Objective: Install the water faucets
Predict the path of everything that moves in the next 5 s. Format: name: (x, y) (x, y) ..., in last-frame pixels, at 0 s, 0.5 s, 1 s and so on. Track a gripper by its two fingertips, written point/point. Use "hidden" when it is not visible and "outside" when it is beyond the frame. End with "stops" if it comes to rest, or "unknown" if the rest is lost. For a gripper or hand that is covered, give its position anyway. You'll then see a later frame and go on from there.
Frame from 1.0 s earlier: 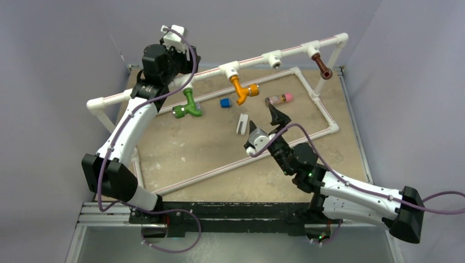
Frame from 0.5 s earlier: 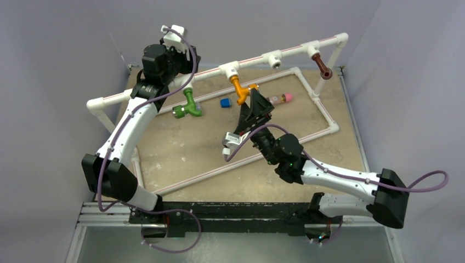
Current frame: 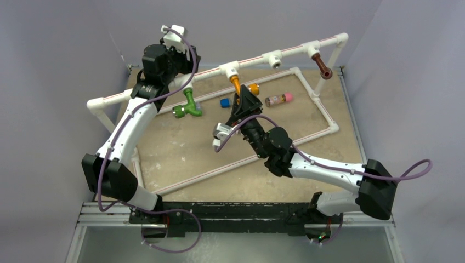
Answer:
robot's right gripper: (236, 92)/(241, 85) (238, 91)/(241, 88) (233, 91)/(239, 89) (236, 90)/(236, 92) (231, 96)/(229, 102) (239, 108)/(241, 114) (253, 112)/(273, 104) (246, 111)/(262, 93) (233, 101)/(241, 88) (232, 91)/(235, 87) (233, 89)/(239, 86)

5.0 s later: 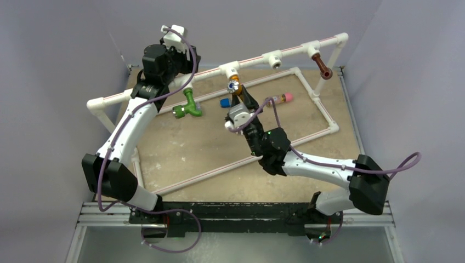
robot's right gripper: (233, 89)/(239, 86) (237, 89)/(240, 90) (237, 93)/(236, 95) (232, 101)/(235, 106) (237, 87)/(249, 89) (235, 89)/(244, 90) (238, 83)/(245, 84) (236, 84)/(240, 86) (235, 84)/(238, 87) (237, 92)/(248, 97) (253, 107)/(271, 111)

